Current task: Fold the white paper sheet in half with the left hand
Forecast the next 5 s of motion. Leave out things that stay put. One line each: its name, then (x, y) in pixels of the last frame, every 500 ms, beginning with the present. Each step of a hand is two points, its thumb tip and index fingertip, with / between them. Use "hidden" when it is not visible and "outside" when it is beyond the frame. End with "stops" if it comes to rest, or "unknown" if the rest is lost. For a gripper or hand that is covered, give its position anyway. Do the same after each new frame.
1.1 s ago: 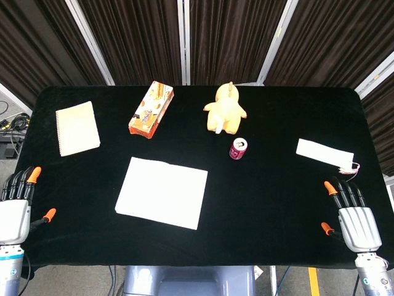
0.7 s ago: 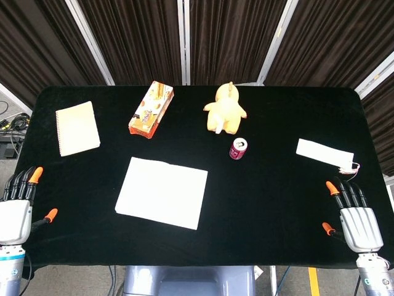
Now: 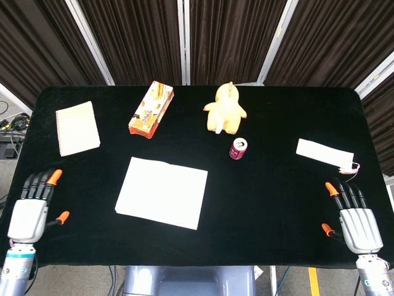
white paper sheet: (163, 192) (163, 192) (163, 192) (163, 192) (163, 192) (164, 192) (165, 191) (167, 189) (178, 192) (183, 195) (183, 195)
left robot hand: (67, 213)/(60, 171) (94, 210)/(100, 176) (113, 212)/(122, 178) (121, 215)/(133, 182) (125, 217)/(137, 186) (126, 213)/(138, 182) (129, 211)/(142, 182) (133, 208)/(148, 179) (149, 203)/(164, 177) (148, 200)/(162, 173) (135, 202)/(148, 171)
right robot hand: (323, 225)/(327, 183) (321, 225)/(324, 183) (320, 225)/(324, 183) (319, 226)/(323, 184) (319, 226)/(322, 185) (317, 227)/(321, 185) (316, 228)/(319, 186) (315, 229)/(318, 187) (317, 228)/(321, 185) (320, 227)/(325, 184) (321, 226)/(326, 184)

